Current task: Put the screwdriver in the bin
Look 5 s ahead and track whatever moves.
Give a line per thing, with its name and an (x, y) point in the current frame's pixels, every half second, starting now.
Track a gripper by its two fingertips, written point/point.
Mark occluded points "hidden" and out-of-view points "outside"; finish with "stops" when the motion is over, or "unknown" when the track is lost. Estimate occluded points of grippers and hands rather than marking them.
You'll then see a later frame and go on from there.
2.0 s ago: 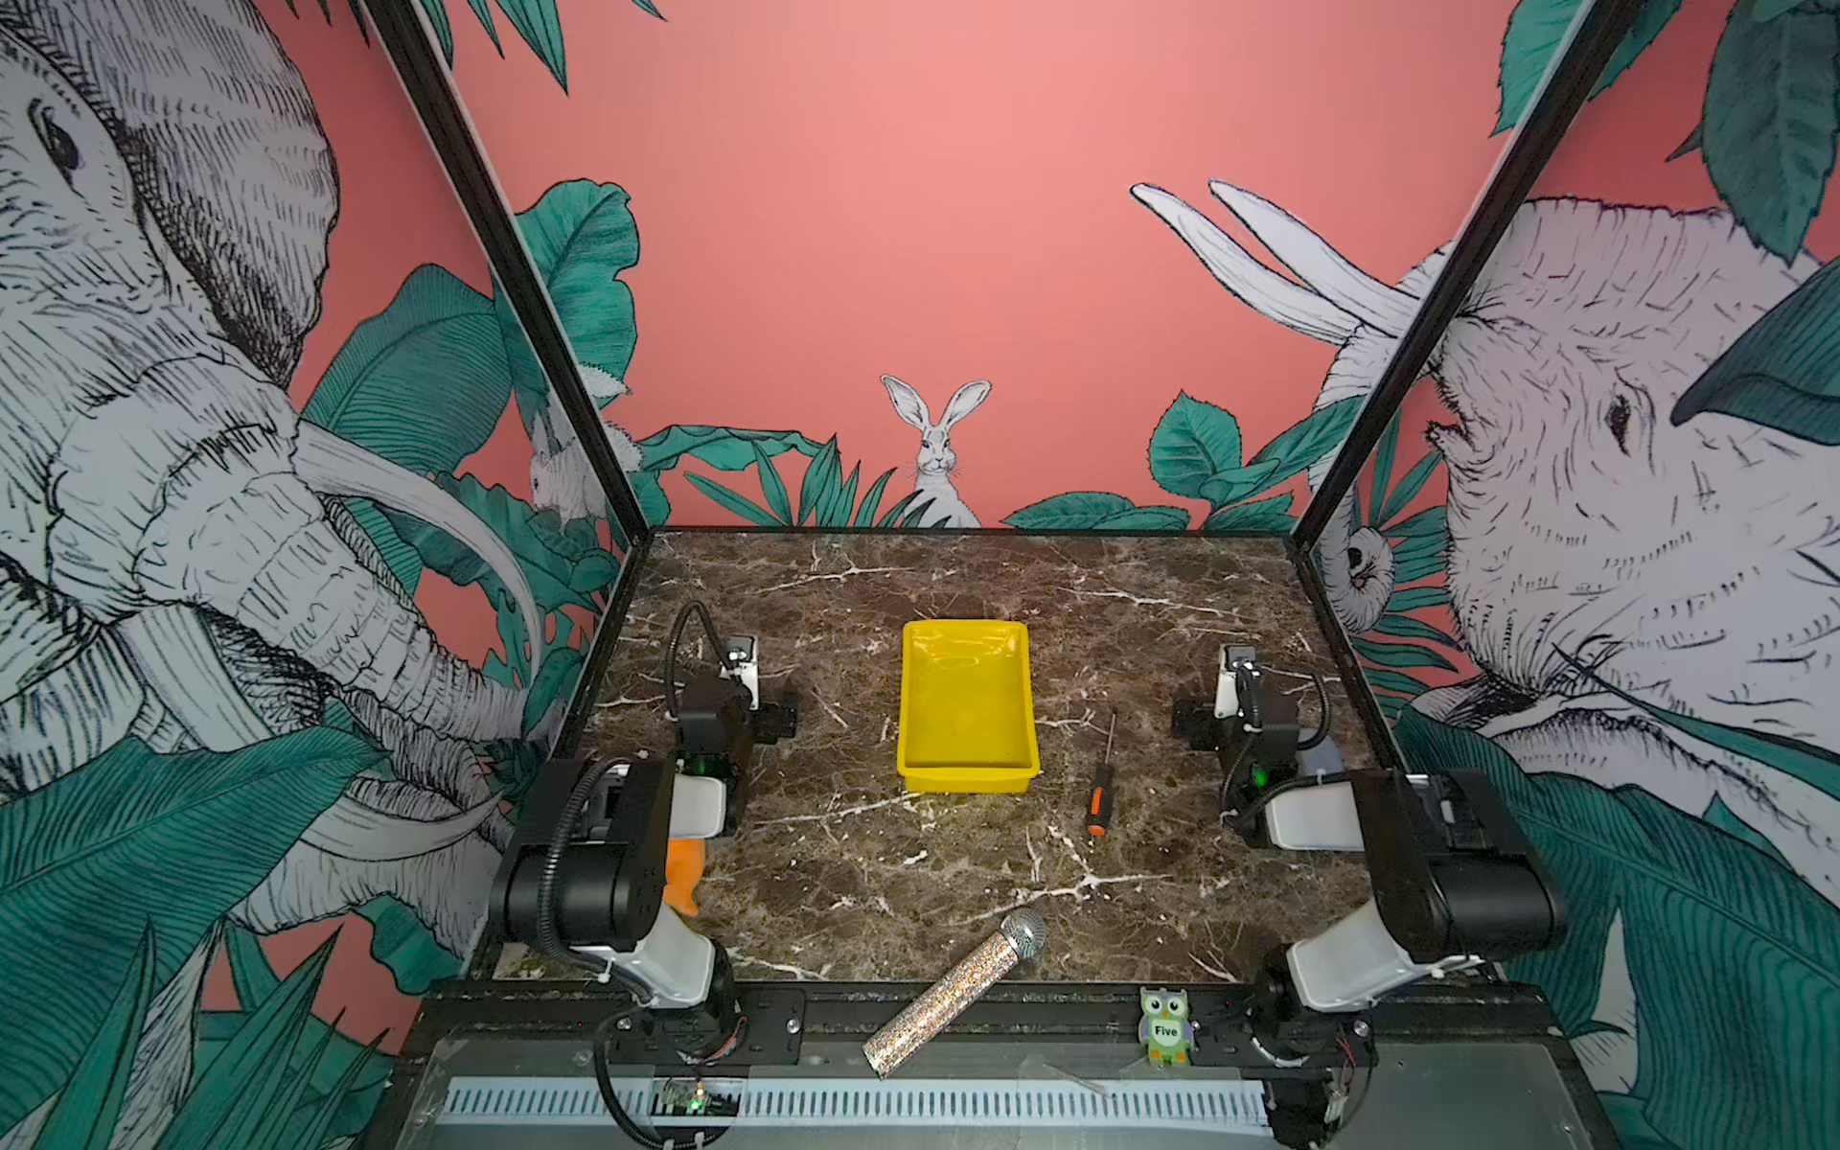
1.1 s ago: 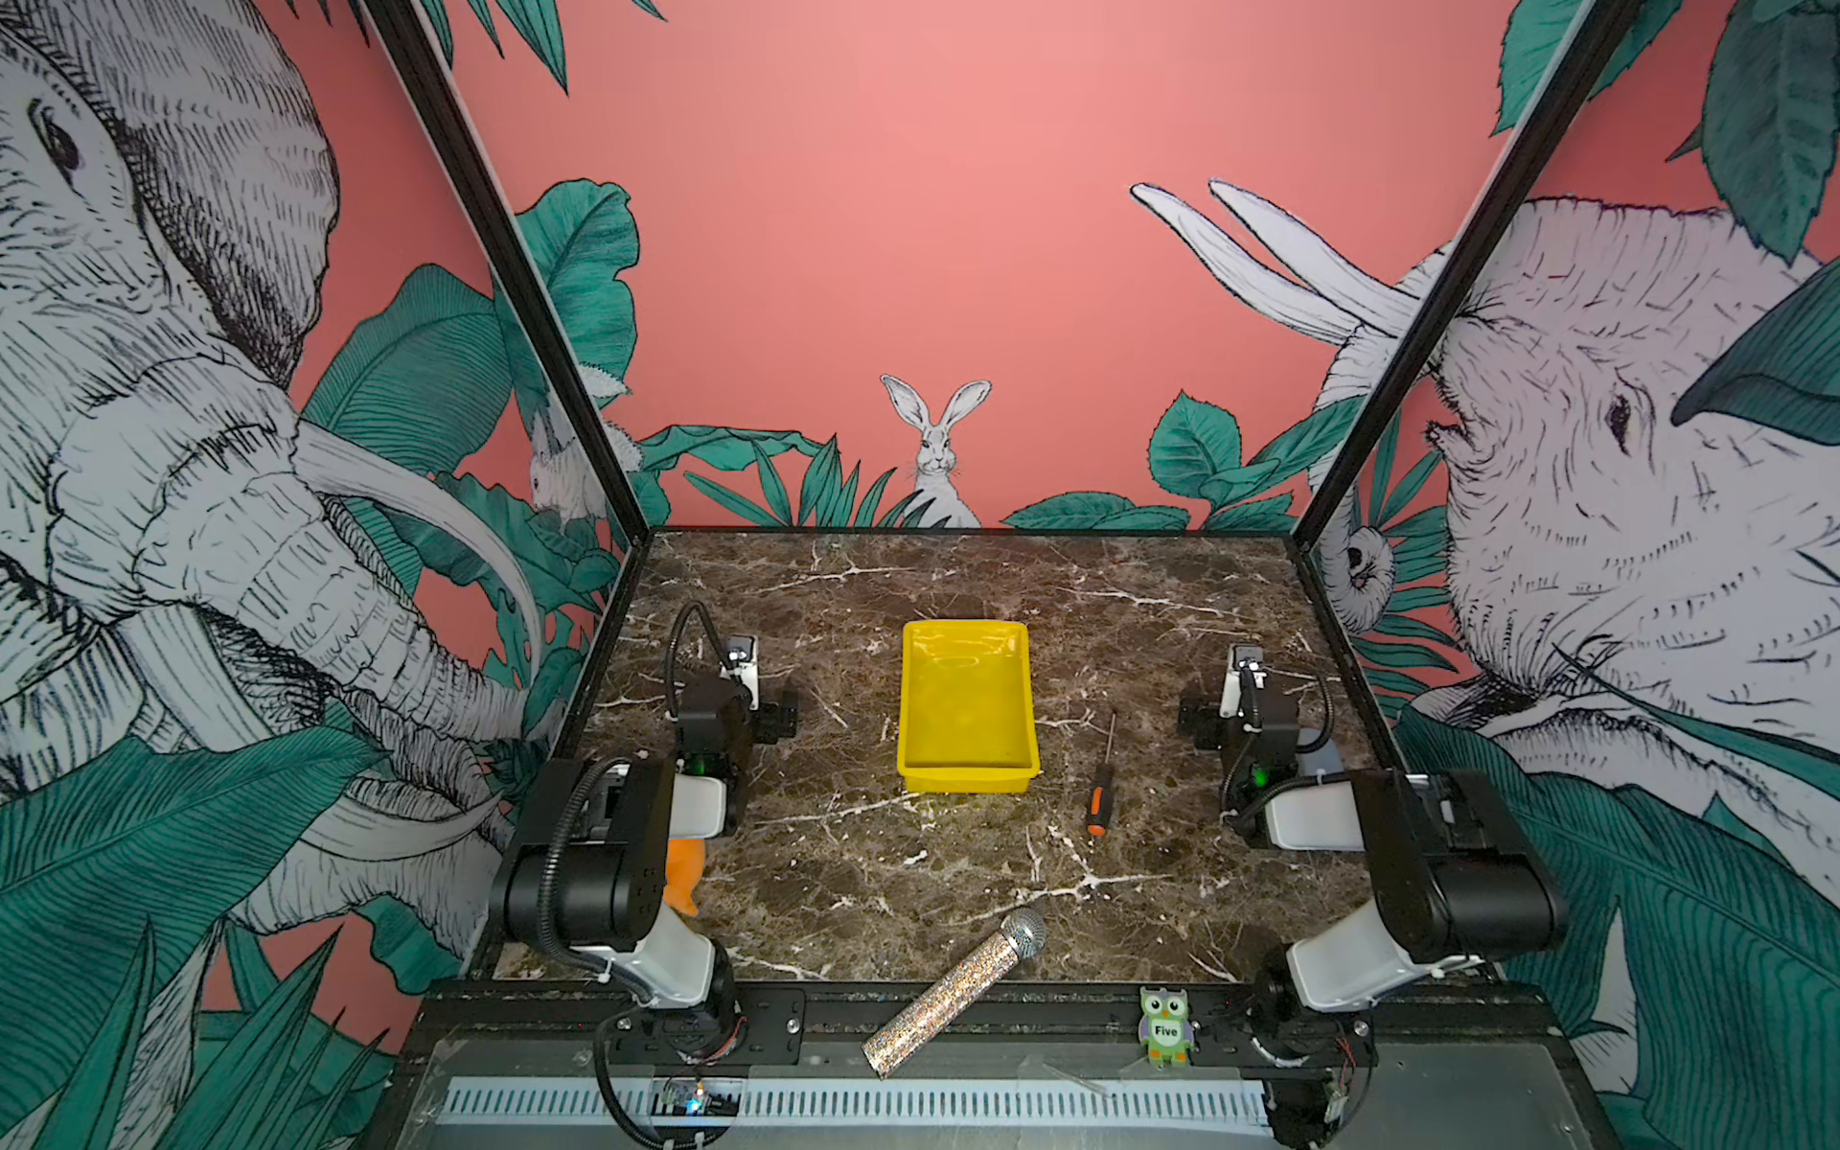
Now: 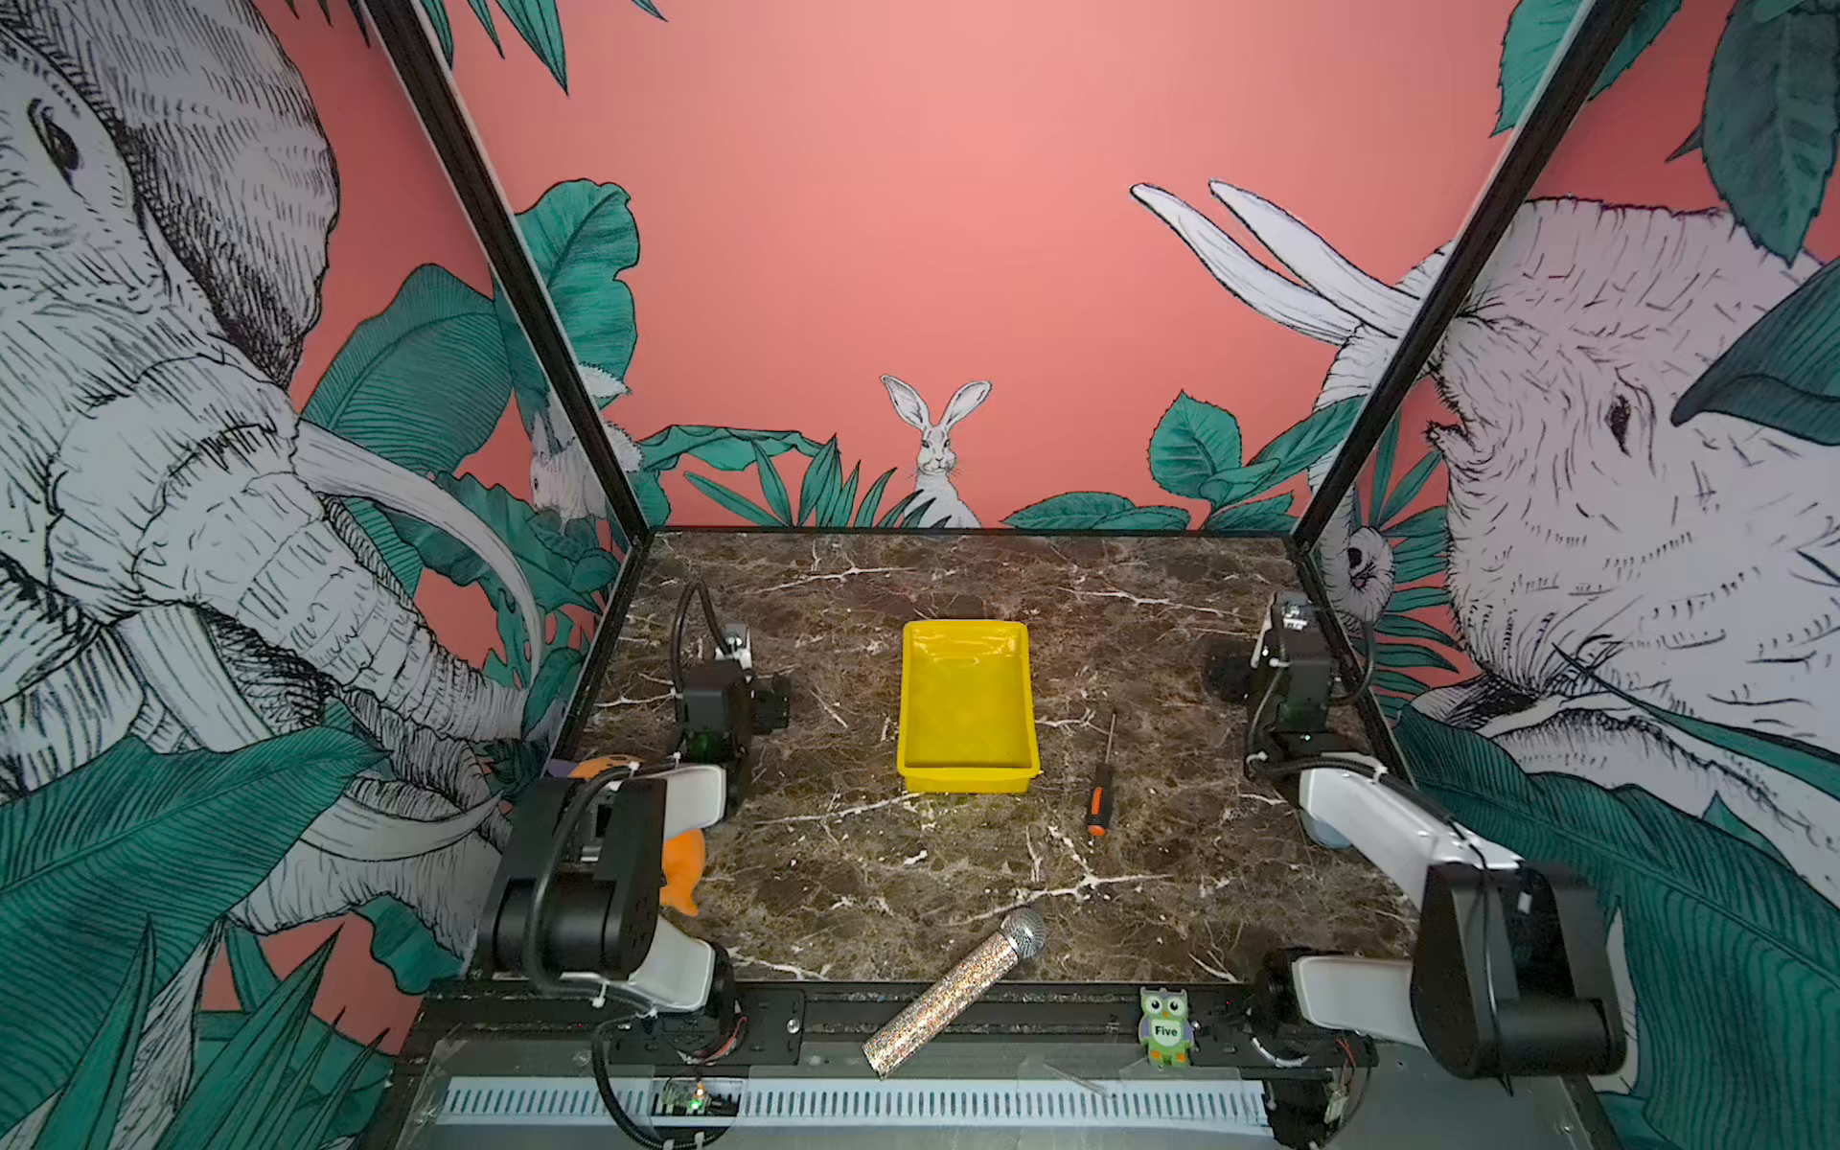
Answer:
black and orange screwdriver: (1101, 785) (1101, 785) (1101, 785) (1101, 785) (1102, 785) (1105, 785) (1106, 770) (1102, 732) (1070, 693) (988, 694) (969, 710)
left gripper: (788, 687)/(785, 722) (765, 538)/(768, 575) (832, 614)/(831, 647) (847, 624)/(845, 655) (840, 623)/(838, 657) (834, 621)/(834, 660) (830, 622)/(829, 662) (826, 623)/(824, 664) (835, 626)/(832, 667) stops
right gripper: (1207, 653)/(1210, 690) (1187, 638)/(1185, 681) (1102, 740)/(1115, 771) (1070, 796)/(1113, 800) (1075, 800)/(1117, 804) (1088, 805)/(1118, 807) (1095, 790)/(1118, 790) (1093, 754)/(1116, 754) (1061, 719)/(1084, 716) (982, 723)/(1005, 717) (963, 739)/(986, 733)

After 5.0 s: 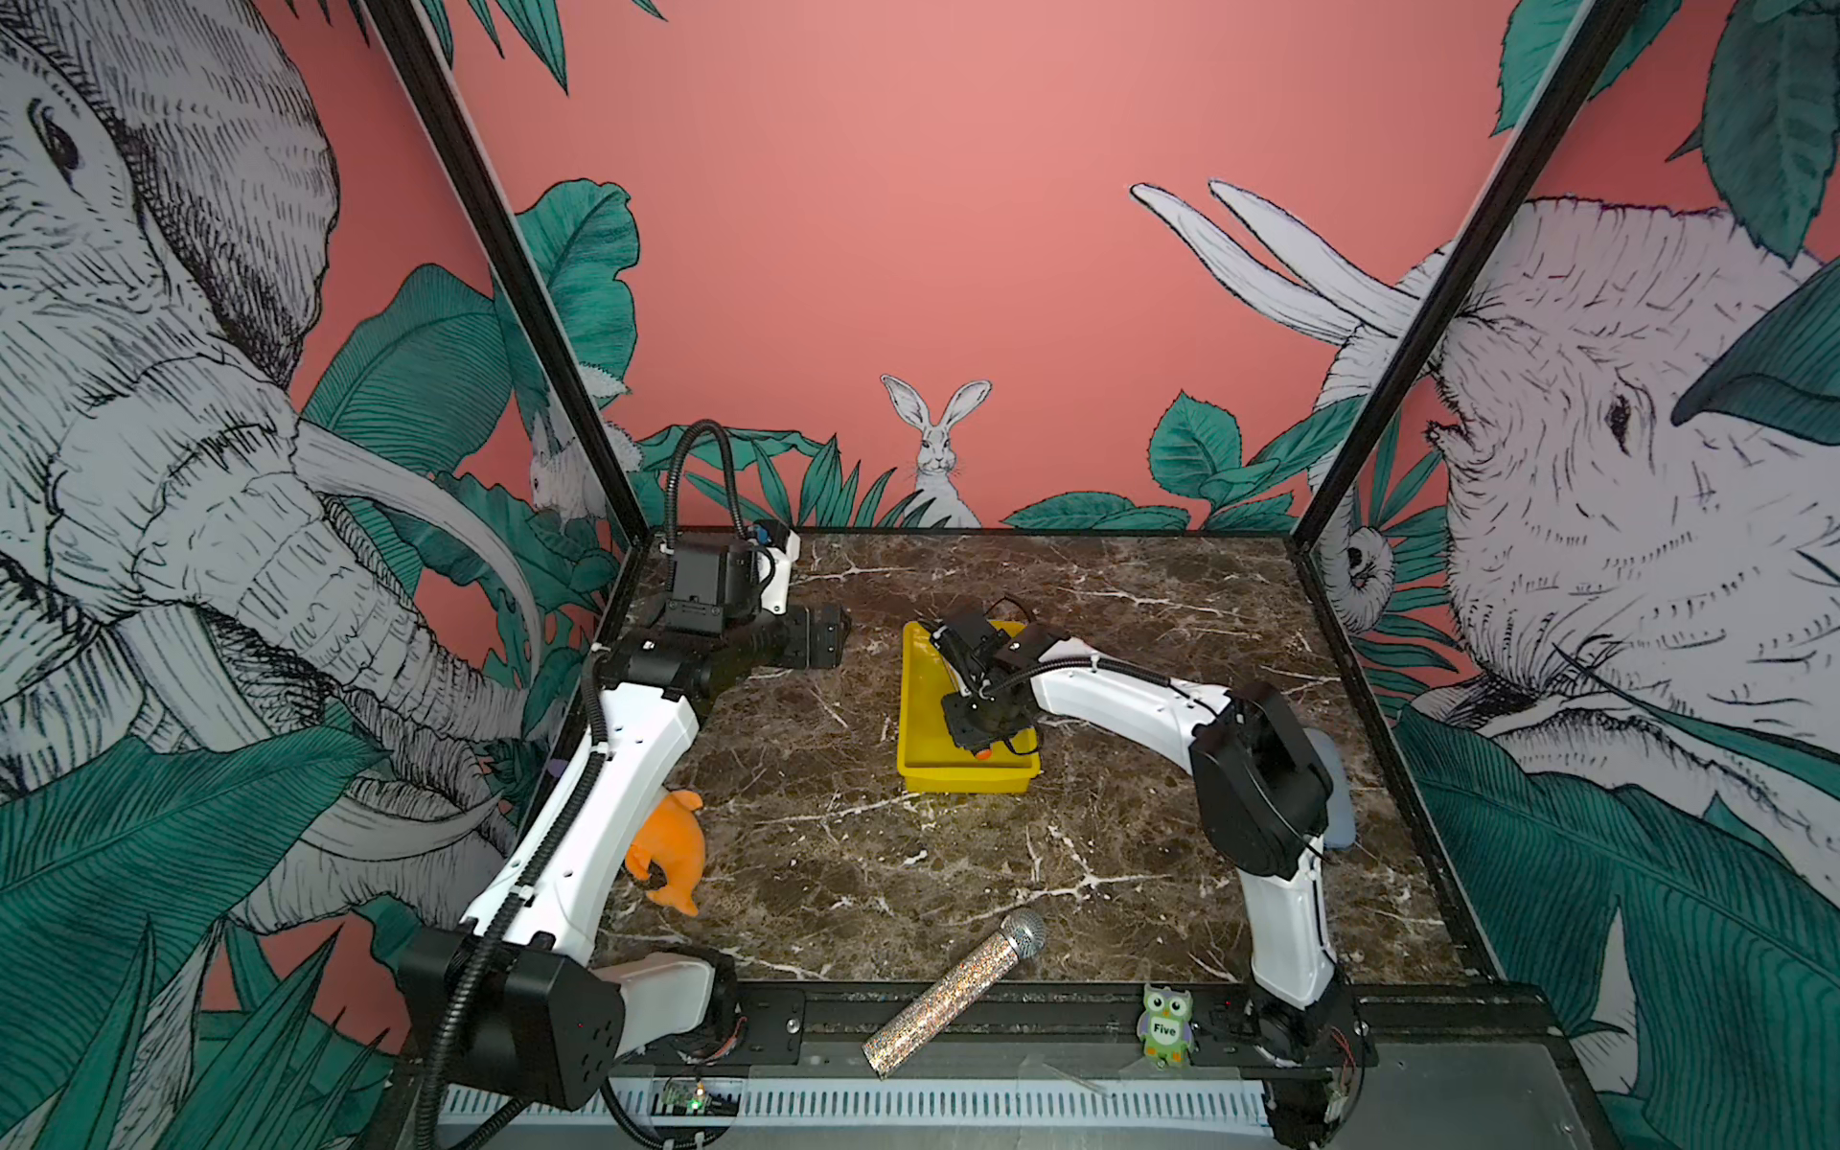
left gripper: (845, 621)/(839, 664) (842, 621)/(836, 664) (840, 621)/(834, 664) (839, 621)/(833, 665) (837, 621)/(831, 667) (832, 626)/(829, 669) (826, 643)/(823, 686) (815, 662)/(812, 707) (824, 651)/(819, 686) (813, 697)/(807, 732) (811, 704)/(806, 738)
right gripper: (963, 739)/(986, 733) (963, 739)/(986, 734) (963, 742)/(986, 736) (957, 738)/(992, 729) (955, 705)/(994, 697) (1003, 660)/(1015, 690) (1073, 666)/(1076, 711) (1163, 664)/(1169, 708) (1275, 712)/(1280, 753) (1210, 756)/(1215, 791) (1159, 741)/(1167, 774)

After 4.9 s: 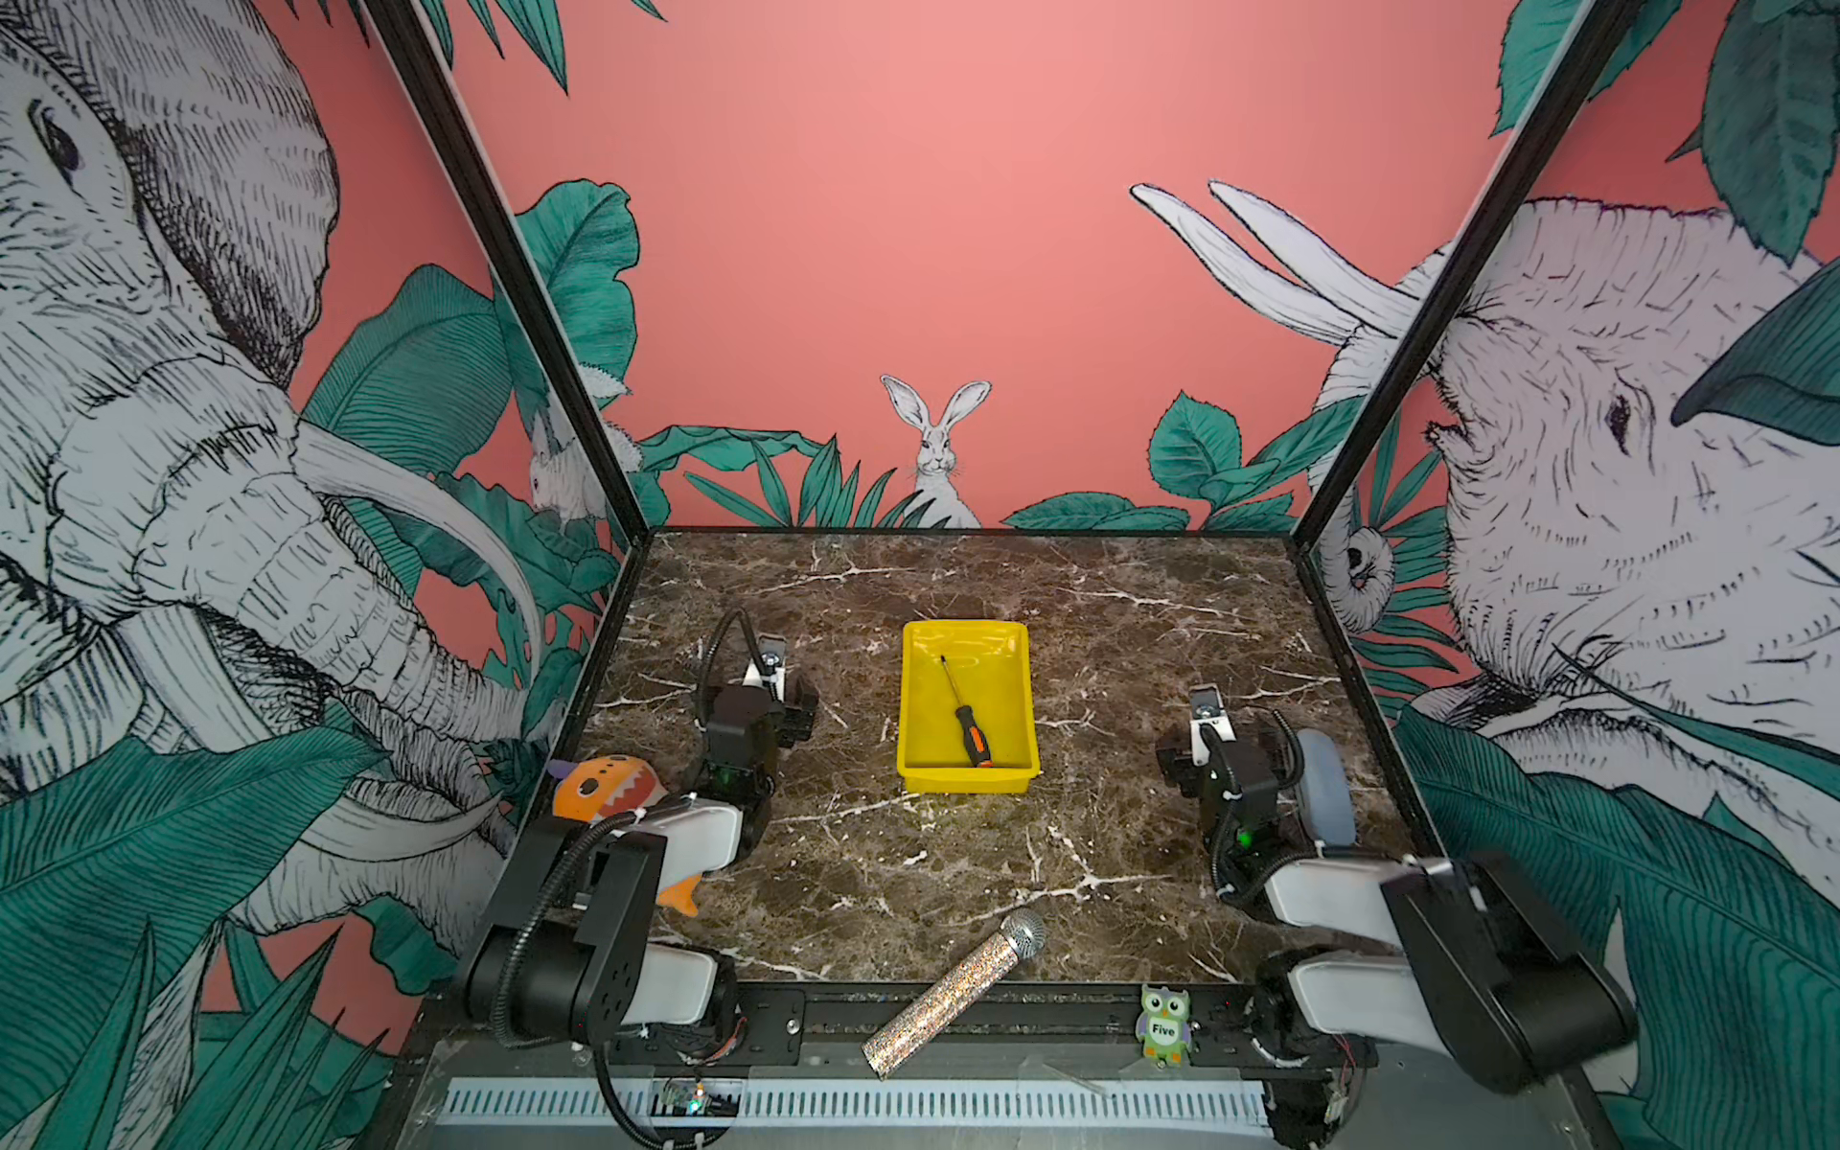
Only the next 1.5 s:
right gripper: (1159, 745)/(1167, 779) (1161, 727)/(1164, 753) (1176, 702)/(1178, 731) (1173, 707)/(1176, 733)

